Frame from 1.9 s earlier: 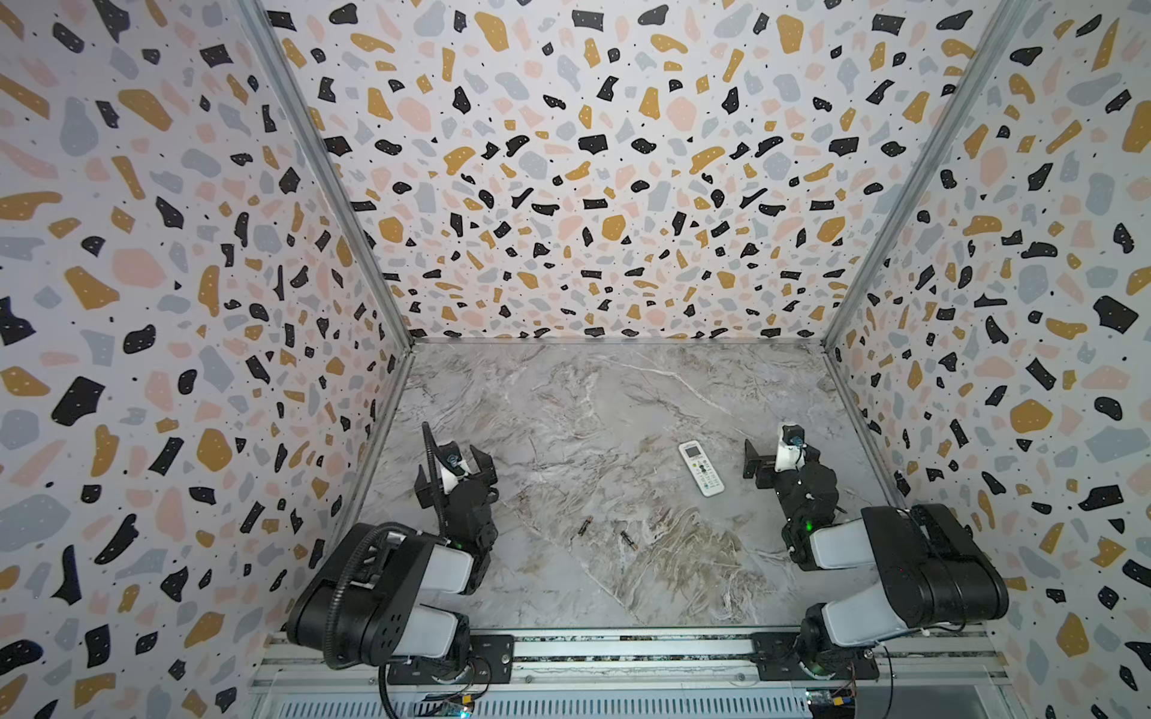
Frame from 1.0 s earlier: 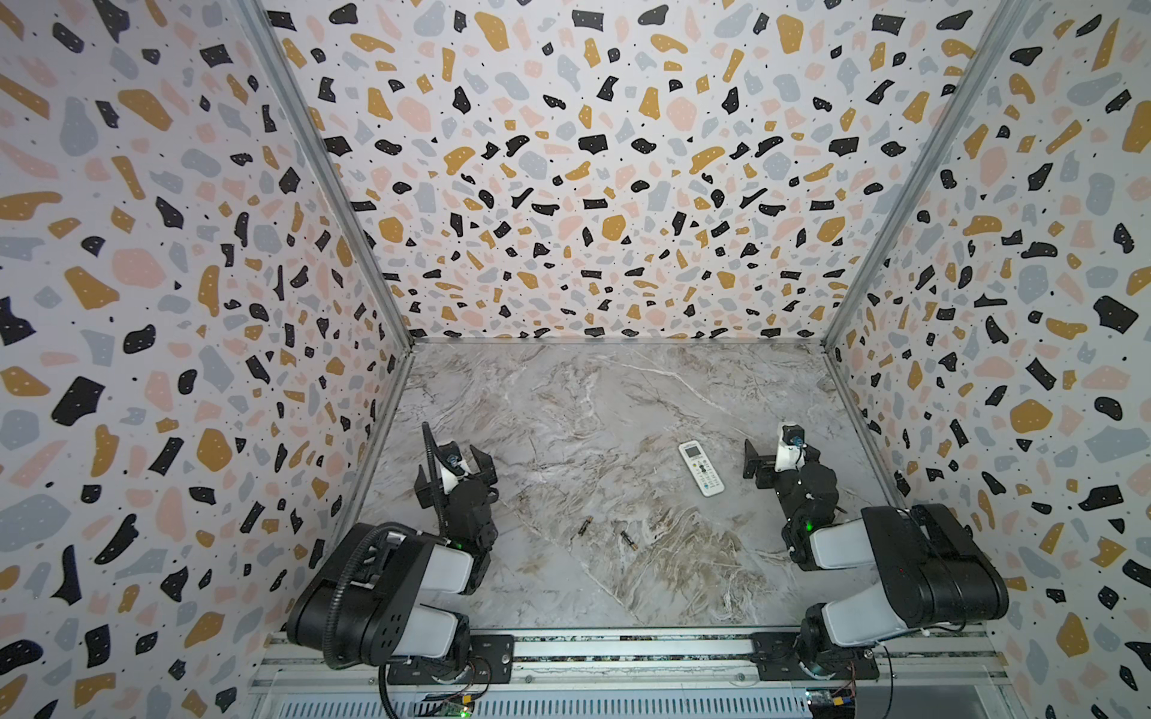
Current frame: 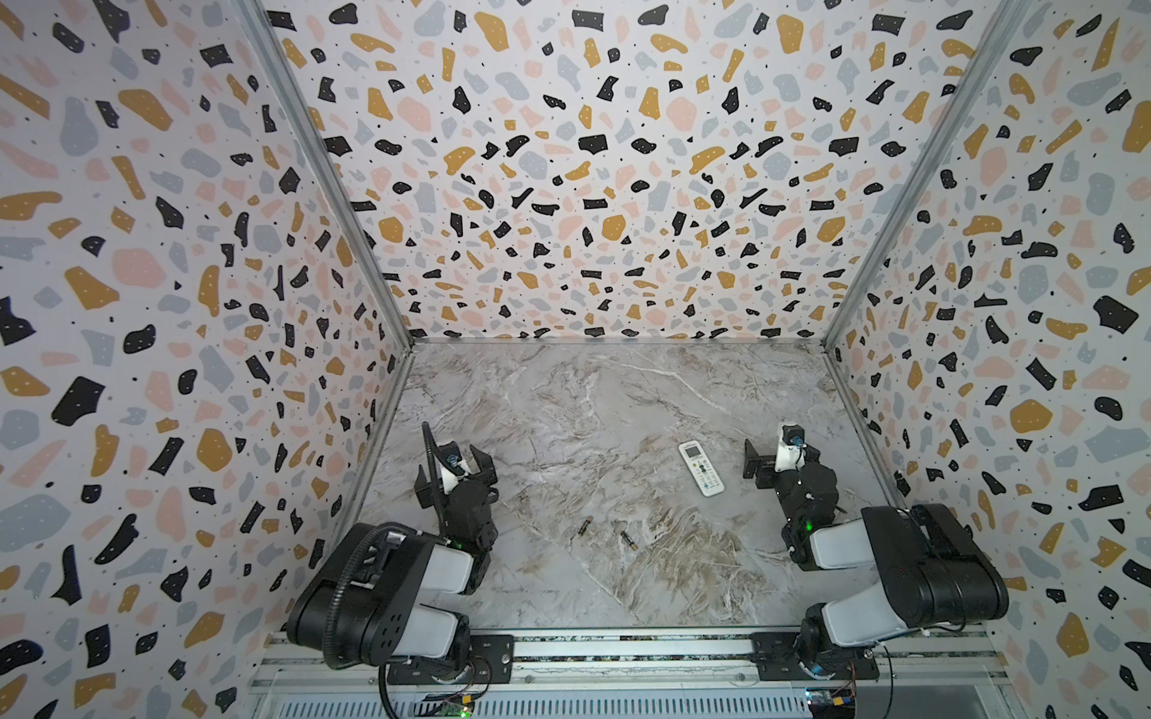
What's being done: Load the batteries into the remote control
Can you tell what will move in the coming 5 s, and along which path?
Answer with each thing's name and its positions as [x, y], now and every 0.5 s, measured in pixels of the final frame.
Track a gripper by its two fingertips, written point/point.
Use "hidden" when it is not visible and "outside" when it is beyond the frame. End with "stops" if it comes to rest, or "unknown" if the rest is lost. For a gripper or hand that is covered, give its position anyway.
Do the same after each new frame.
white remote control: [700, 467] [700, 467] [700, 467] [700, 467] [700, 467] [700, 467] [700, 467] [696, 462] [680, 453] [663, 477] [656, 490]
robot's left gripper: [421, 466]/[469, 448] [421, 466]/[469, 448] [422, 446]/[471, 429] [476, 423]/[523, 412] [565, 452]/[608, 457] [605, 474]/[647, 487] [604, 472]/[646, 485] [605, 469]/[647, 482] [628, 469]/[661, 489] [641, 470]/[669, 500] [648, 475]/[668, 507]
robot's right gripper: [748, 441]/[793, 439] [748, 441]/[793, 439] [742, 426]/[789, 425] [694, 452]/[734, 441] [683, 472]/[721, 460] [687, 481]/[719, 470] [694, 481]/[714, 474] [690, 481]/[709, 473] [672, 474]/[684, 461] [664, 507]/[664, 484] [661, 524]/[657, 499]

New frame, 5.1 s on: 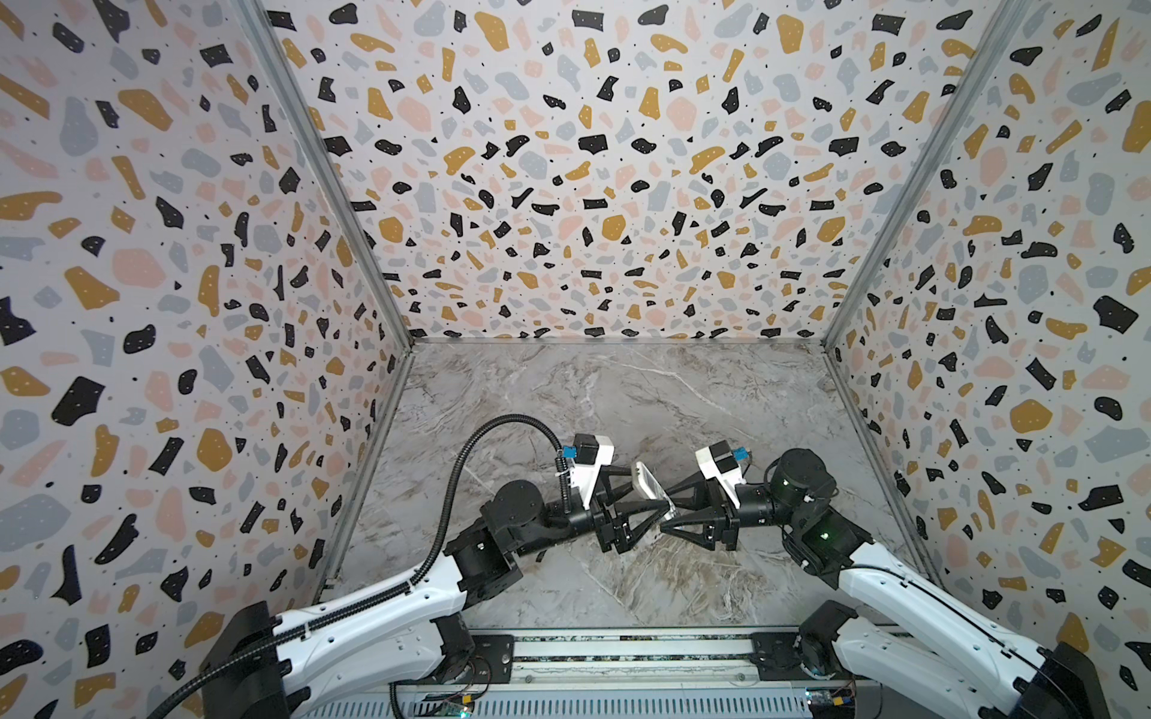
robot's left gripper: [650, 476]/[668, 507] [653, 481]/[664, 503] [646, 472]/[659, 491] [623, 460]/[643, 466] [620, 464]/[641, 467] [624, 464]/[644, 466] [625, 463]/[645, 465] [621, 458]/[653, 467] [624, 457]/[659, 488] [637, 469]/[659, 505] [648, 476]/[662, 502]
robot's right gripper: [660, 527]/[655, 501] [660, 534]/[653, 508] [656, 532]/[653, 491] [650, 508]/[670, 465] [636, 508]/[658, 476] [638, 503]/[654, 481] [641, 499]/[648, 488] [648, 492]/[655, 482] [652, 511]/[654, 498] [653, 529]/[651, 516] [653, 537]/[651, 523]

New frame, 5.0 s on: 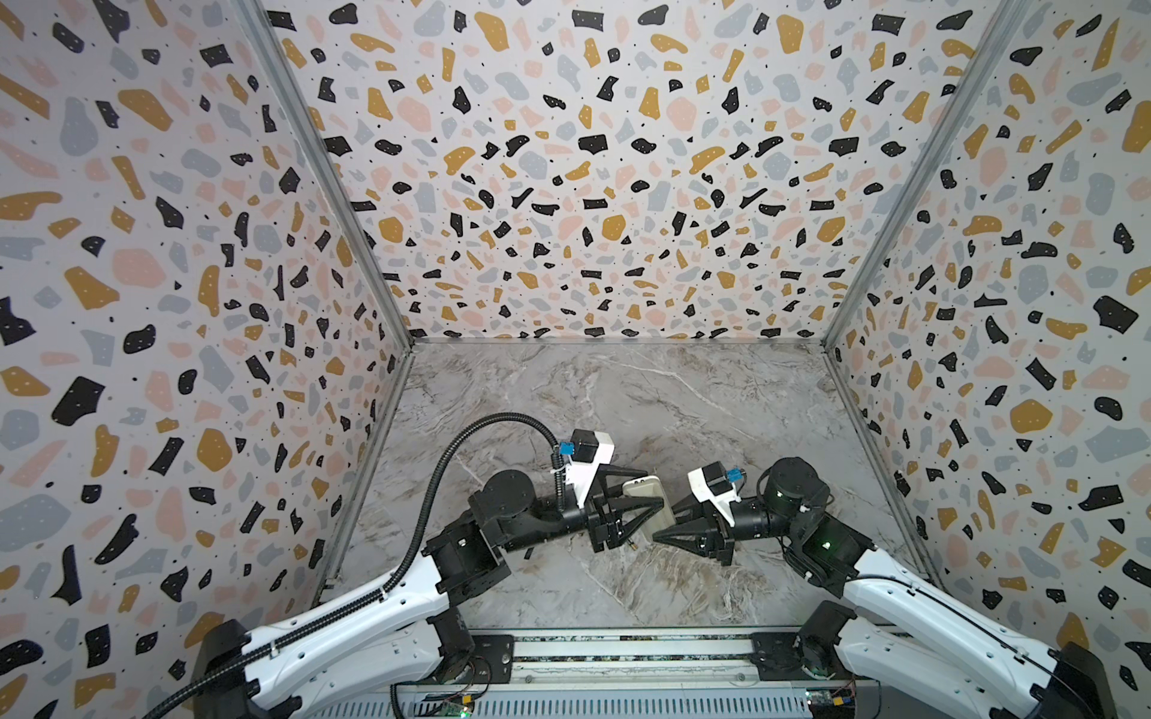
white remote control: [651, 505] [647, 505] [641, 504] [635, 503] [621, 518] [614, 536] [612, 547] stops
robot's left gripper: [647, 476]/[662, 502] [654, 487]/[660, 499] [646, 477]/[653, 486] [634, 475]/[642, 481] [618, 483]/[624, 485] [621, 510]/[627, 511] [621, 522]/[626, 523] stops
robot's right gripper: [653, 537]/[651, 523] [654, 540]/[651, 526] [651, 544]/[651, 508] [660, 533]/[669, 497] [639, 556]/[647, 520] [630, 585]/[632, 549] [625, 584]/[625, 549] [620, 586]/[618, 553] stops

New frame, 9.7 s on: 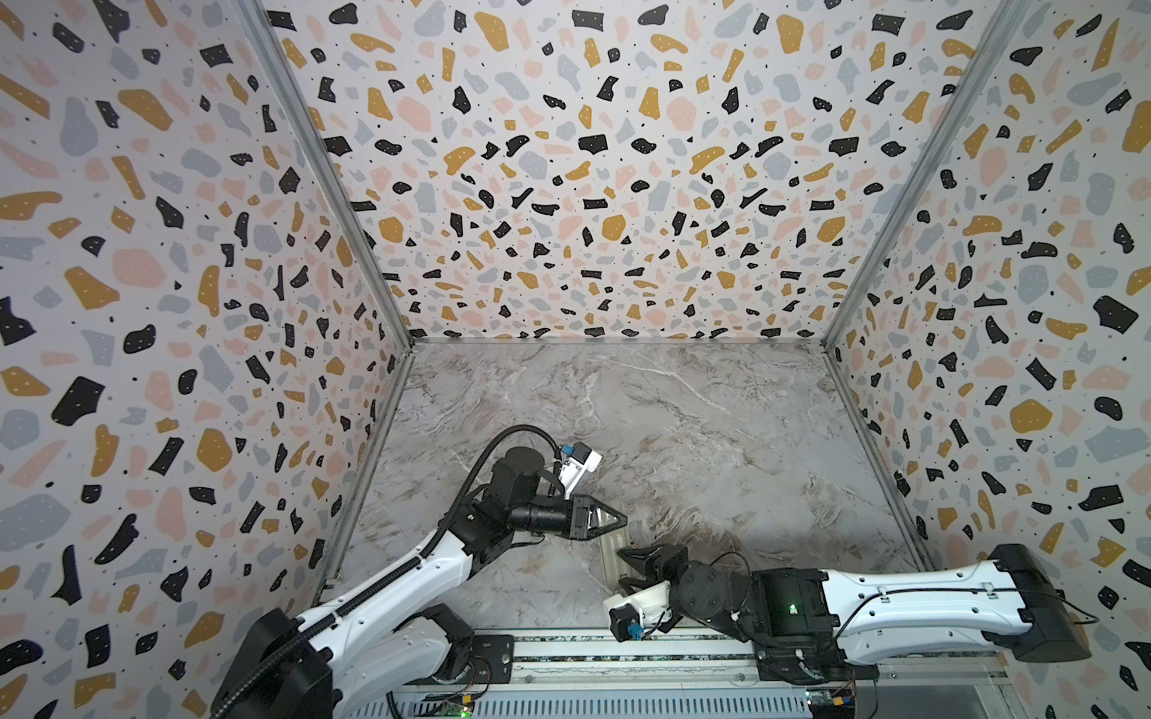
white remote control: [613, 552] [613, 551] [613, 550] [613, 550] [613, 550] [613, 549] [613, 542] [612, 528] [610, 514] stops
robot's left gripper: [621, 523]/[625, 524] [621, 523]/[626, 523] [621, 523]/[626, 523] [621, 523]/[626, 523] [621, 523]/[625, 524] [620, 524]/[625, 525] [621, 521]/[626, 522] [615, 509]/[620, 509] [598, 473]/[605, 472] stops
robot's right gripper: [622, 577]/[621, 551] [623, 577]/[622, 551] [623, 577]/[622, 551] [624, 576]/[624, 550] [624, 577]/[624, 549] [623, 579]/[623, 545] [622, 578]/[623, 541] [623, 578]/[627, 537] [648, 484]/[675, 454] [629, 510]/[653, 483] [619, 520]/[641, 493]

